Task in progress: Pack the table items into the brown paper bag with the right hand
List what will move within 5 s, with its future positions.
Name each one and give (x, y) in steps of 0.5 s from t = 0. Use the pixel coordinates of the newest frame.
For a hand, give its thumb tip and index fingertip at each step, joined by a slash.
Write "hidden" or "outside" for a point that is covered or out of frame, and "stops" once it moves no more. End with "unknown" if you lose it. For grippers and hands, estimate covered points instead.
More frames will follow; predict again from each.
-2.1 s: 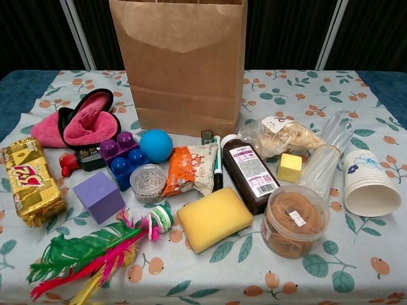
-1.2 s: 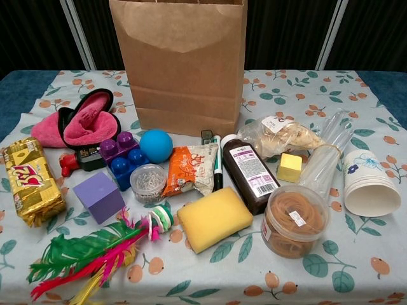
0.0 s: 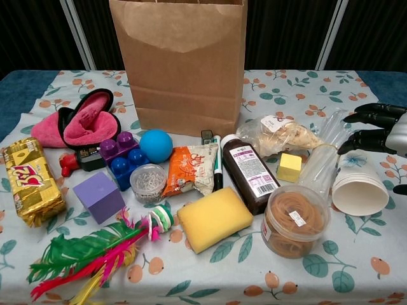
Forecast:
stack of white paper cups: (359, 184) (358, 187) (366, 166) (337, 0) hidden hidden hidden hidden hidden hidden hidden
clear plastic bundle: (323, 158) (323, 158) (324, 158) (324, 158) (324, 158) (324, 158) (324, 158) (324, 158) (324, 158) (325, 159) (334, 124)
right robot hand: (394, 189)/(338, 153) (388, 199)/(338, 166) (389, 174)/(350, 147) (351, 20)/(321, 0) outside outside outside (404, 63)/(368, 27) (368, 145)/(327, 108) (349, 152)/(320, 124) (346, 153)/(332, 136)

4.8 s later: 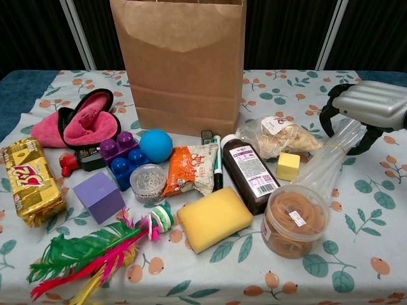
clear plastic bundle: (327, 160) (345, 69) (356, 14) hidden hidden (202, 2) (188, 2) (178, 1) stops
right robot hand: (346, 153)/(332, 136) outside outside outside outside outside outside (348, 62)/(334, 10) (287, 147)/(282, 114) (272, 137)/(271, 111) (277, 144)/(277, 119)

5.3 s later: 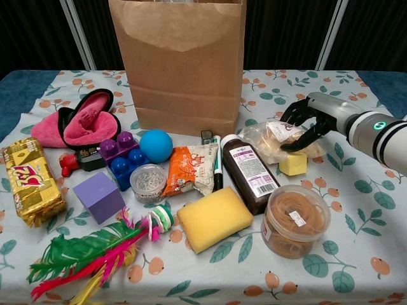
clear bag of pale snacks: (281, 141) (294, 81) hidden hidden hidden hidden hidden (210, 2) hidden hidden hidden
right robot hand: (280, 147)/(280, 125) (294, 81)/(299, 57) outside outside outside outside outside outside outside (319, 16)/(299, 0) (349, 121)/(313, 73)

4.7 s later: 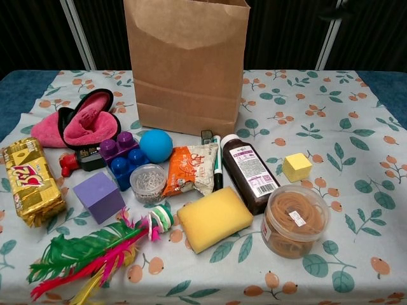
jar of rubber bands: (295, 221) (295, 221) (295, 221) (293, 221) (283, 171) (270, 96) hidden hidden hidden hidden hidden
right robot hand: (319, 16)/(299, 0) (369, 191)/(322, 121) (334, 249)/(275, 175) (316, 247)/(270, 186) (295, 197)/(261, 137) (282, 125)/(253, 54) outside outside outside (344, 120)/(321, 84) (328, 152)/(304, 119)

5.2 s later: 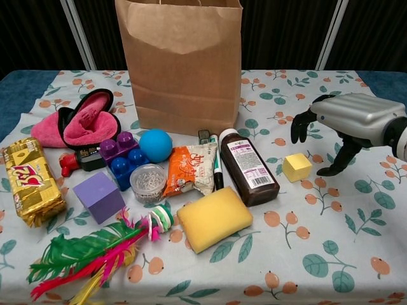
small yellow cube: (297, 167) (297, 167) (289, 116) hidden hidden hidden hidden hidden hidden hidden hidden
right robot hand: (317, 173)/(294, 142) (304, 178)/(287, 153) (289, 126)/(283, 101) outside outside outside outside (226, 91)/(176, 27) (199, 124)/(154, 78) (179, 151)/(137, 115) (176, 159)/(134, 122)

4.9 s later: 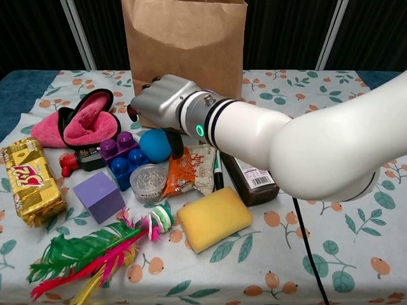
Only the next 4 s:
blue ball: (156, 146) (156, 146) (156, 150) (131, 113) (69, 15) hidden hidden hidden hidden
right robot hand: (176, 158)/(134, 121) (175, 163)/(135, 128) (172, 164)/(142, 139) (151, 134)/(116, 102) (103, 51)/(48, 0) outside outside outside outside

